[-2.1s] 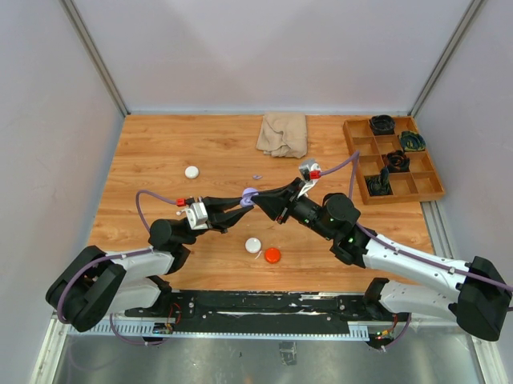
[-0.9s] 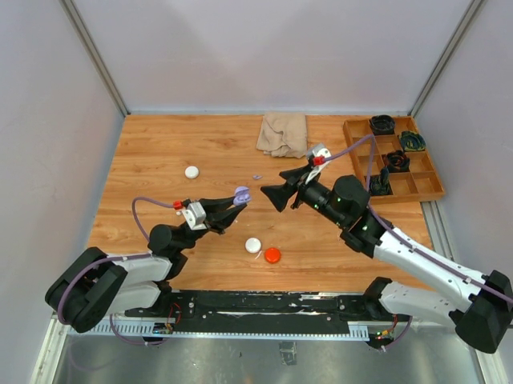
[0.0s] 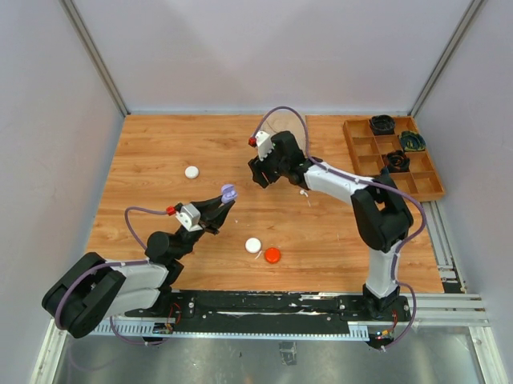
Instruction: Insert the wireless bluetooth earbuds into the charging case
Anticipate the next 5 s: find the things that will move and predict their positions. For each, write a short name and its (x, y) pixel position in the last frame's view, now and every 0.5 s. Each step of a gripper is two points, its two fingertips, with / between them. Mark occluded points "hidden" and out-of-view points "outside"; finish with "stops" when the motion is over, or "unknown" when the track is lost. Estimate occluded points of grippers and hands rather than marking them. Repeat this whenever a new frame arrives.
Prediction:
purple charging case: (228, 193) (228, 192) (227, 191) (231, 196) (236, 201) (245, 204) (254, 205) (254, 204) (254, 201) stops
robot's left gripper: (229, 195)/(233, 199) (229, 195)/(233, 199) (228, 194)/(232, 198) (229, 195)/(233, 199) (236, 202)/(239, 206) (248, 207)/(250, 212) (256, 208)/(257, 214) (257, 210)/(258, 216) (255, 206)/(256, 212) (255, 201)/(256, 207) (258, 202)/(259, 207)
robot's right gripper: (254, 179)/(264, 169) (251, 182)/(257, 176) (249, 178)/(255, 172) (248, 183)/(256, 176) (260, 180)/(268, 169) (271, 198)/(277, 179) (264, 210)/(268, 192) (264, 210)/(267, 194) (265, 211)/(267, 197) (261, 208)/(262, 197) (260, 207)/(260, 198)

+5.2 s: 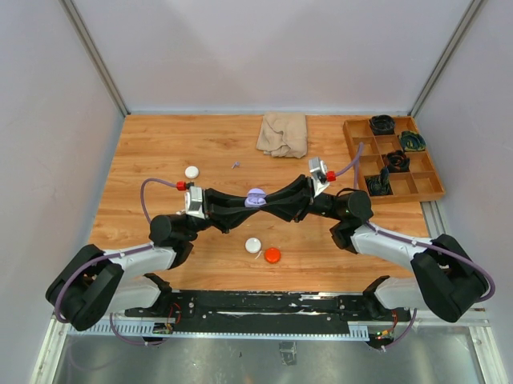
purple charging case: (256, 198) (255, 199) (255, 201) (256, 201) (256, 198) (256, 197) (258, 198) (258, 199) (265, 202) (272, 203) (278, 201)
robot's left gripper: (257, 201)/(259, 207) (257, 200)/(258, 209) (255, 201)/(256, 210) (253, 204)/(254, 209) (253, 202)/(254, 207) (253, 201)/(254, 206) (256, 201)/(257, 206) (257, 202)/(258, 207) (247, 193)/(252, 208) (241, 174)/(256, 180) (232, 161)/(249, 162)
robot's right gripper: (260, 205)/(260, 200) (260, 206)/(260, 200) (261, 207)/(261, 201) (261, 207)/(261, 202) (260, 209)/(260, 199) (259, 207)/(258, 199) (259, 208)/(258, 198) (260, 206)/(259, 201) (267, 207)/(267, 200) (274, 214)/(276, 207) (280, 209)/(283, 203)

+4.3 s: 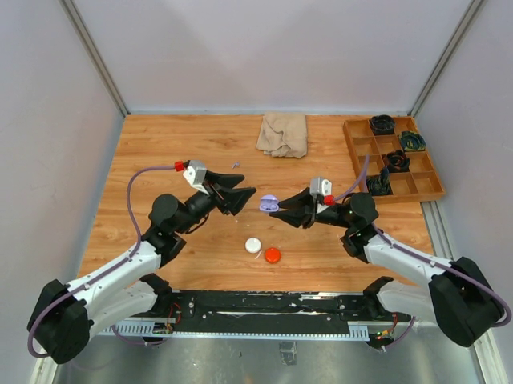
purple charging case: (269, 204) (276, 202) (280, 201) stops
purple earbud: (236, 165) (236, 165) (236, 165) (236, 165) (235, 165) (232, 179) (226, 203) (225, 212) (225, 214) (225, 215) (230, 211)
robot's left gripper: (244, 177)/(255, 188) (235, 168)/(252, 170) (228, 158)/(244, 161) (227, 156)/(239, 160) (235, 160)/(241, 162) (234, 167)/(237, 168) (224, 199)/(228, 199) (221, 211)/(232, 211) (221, 213)/(232, 214) (224, 213)/(229, 214) (227, 211)/(231, 212)
robot's right gripper: (270, 211)/(271, 205) (279, 211)/(281, 205) stops

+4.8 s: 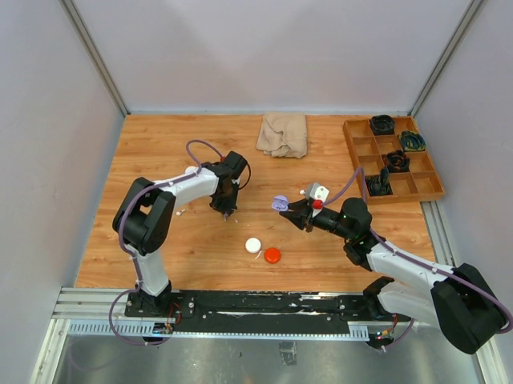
purple charging case: (280, 203) (281, 200) (283, 197) stops
purple earbud: (226, 215) (238, 203) (250, 191) (263, 189) (275, 192) (279, 194) (281, 195) stops
robot's left gripper: (225, 213)/(229, 213) (237, 198)/(241, 199) (251, 185)/(254, 187) (264, 188)/(267, 192) (276, 189)/(278, 194) (281, 192)/(282, 197) (282, 193)/(284, 198) (282, 196)/(284, 201) (281, 195)/(284, 204) (277, 191)/(282, 202) (274, 190)/(280, 200)
robot's right gripper: (280, 211)/(283, 206) (281, 208)/(284, 203) (283, 205)/(286, 200) stops

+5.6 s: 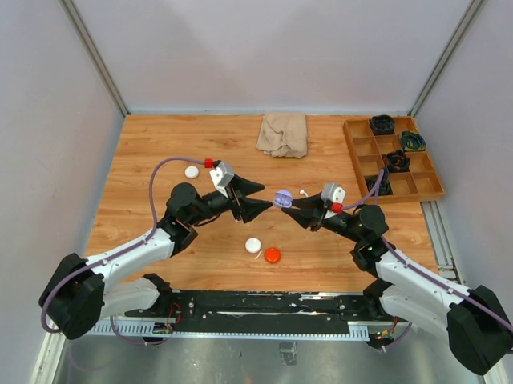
purple charging case: (283, 199) (278, 200) (275, 204) (277, 210) (283, 228) (289, 247) (289, 254) stops
robot's left gripper: (265, 188)/(272, 203) (273, 194)/(277, 206) (275, 195)/(276, 206) (270, 197)/(271, 209) (223, 181)/(244, 185) (182, 194)/(207, 189) (176, 201)/(201, 194) (174, 185)/(199, 176) (177, 171)/(202, 169) (182, 168)/(203, 171) (185, 173)/(200, 175)
robot's right gripper: (283, 206)/(285, 201) (278, 207)/(280, 201) (275, 211)/(276, 205) (274, 213)/(276, 207) (287, 233)/(289, 229) (291, 253)/(294, 251) (287, 258)/(297, 255) (294, 247)/(313, 235) (297, 241)/(317, 226) stops

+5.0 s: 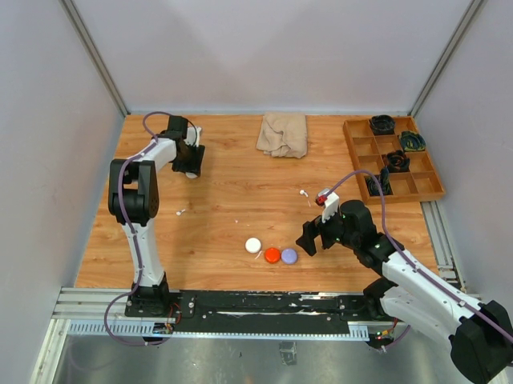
white charging case: (192, 172) (199, 178) hidden hidden hidden hidden hidden hidden (291, 192) (291, 186) (291, 182)
robot's left gripper: (187, 173)/(200, 174) (194, 177)/(206, 179) (217, 167)/(228, 177) (243, 174)/(249, 190) (269, 188)/(269, 205) (281, 195)/(278, 212) (284, 198)/(281, 214) (284, 190)/(282, 215) (274, 184)/(283, 211) (266, 182)/(277, 202) (273, 180)/(277, 194)
robot's right gripper: (297, 240)/(317, 225) (295, 242)/(313, 227) (294, 236)/(313, 221) (291, 223)/(308, 208) (286, 215)/(300, 199) (281, 210)/(289, 200) (280, 207)/(283, 203) (281, 206)/(282, 203) (291, 195)/(293, 193) (292, 187)/(293, 184) (290, 184)/(291, 180)

